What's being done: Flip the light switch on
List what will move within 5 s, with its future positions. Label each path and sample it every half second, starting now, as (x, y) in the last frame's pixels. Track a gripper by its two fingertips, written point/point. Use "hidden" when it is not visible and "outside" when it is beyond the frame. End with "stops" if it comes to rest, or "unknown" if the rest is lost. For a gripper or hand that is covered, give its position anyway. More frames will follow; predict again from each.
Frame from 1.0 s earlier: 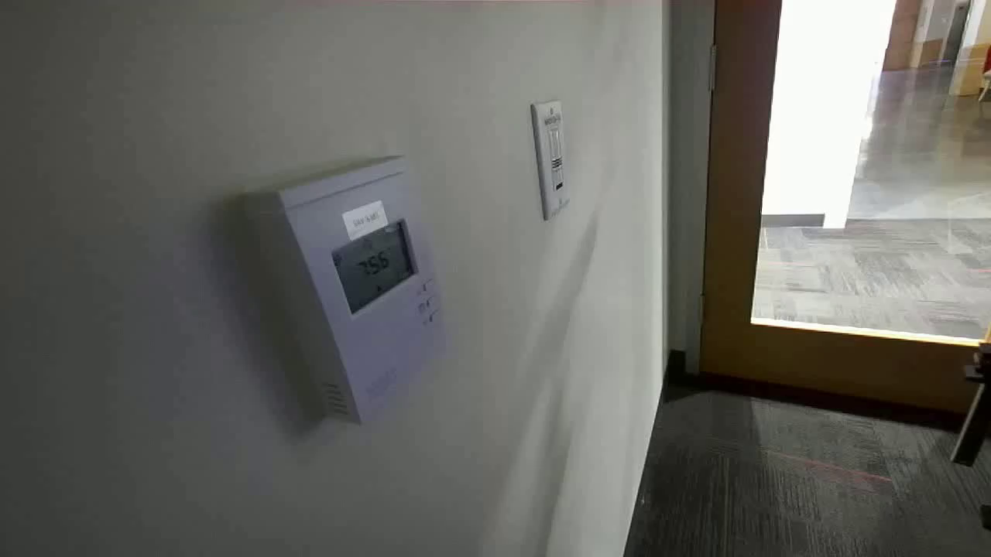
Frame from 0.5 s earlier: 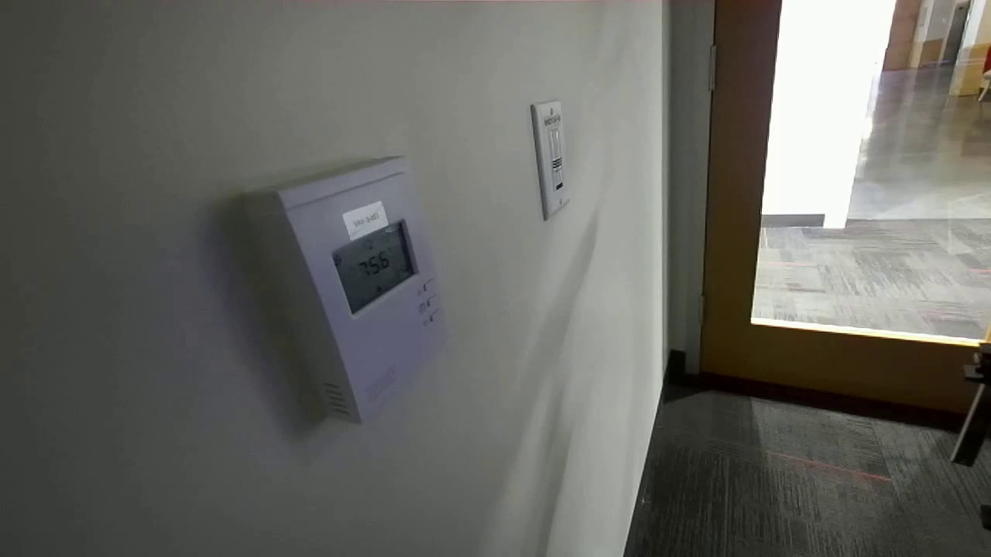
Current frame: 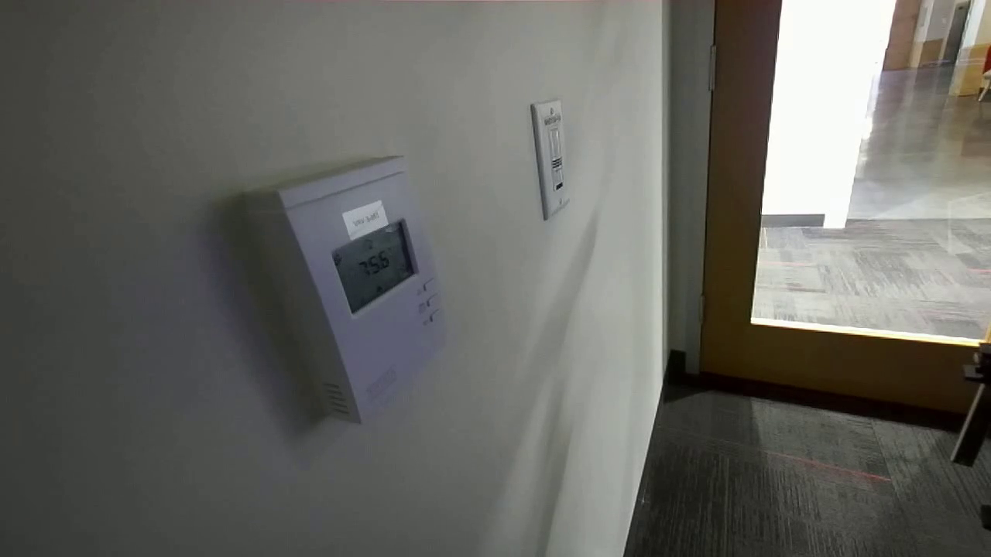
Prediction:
gripper: outside outside outside (672, 29)/(671, 30) (651, 57)/(650, 57) (626, 130)/(626, 131) (625, 131)/(625, 131) (607, 149)/(606, 149) (593, 177)/(593, 177) (571, 178)/(571, 178) (572, 181)/(572, 181)

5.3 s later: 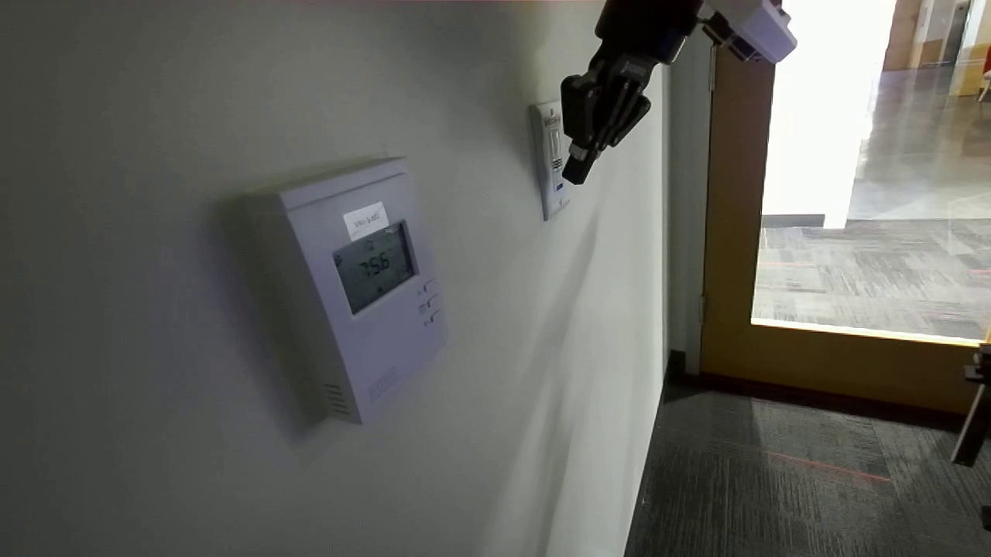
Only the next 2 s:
gripper: (570, 182)/(570, 182) (566, 186)/(566, 186) (567, 192)/(567, 192) (560, 177)/(559, 177) (625, 165)/(624, 165)

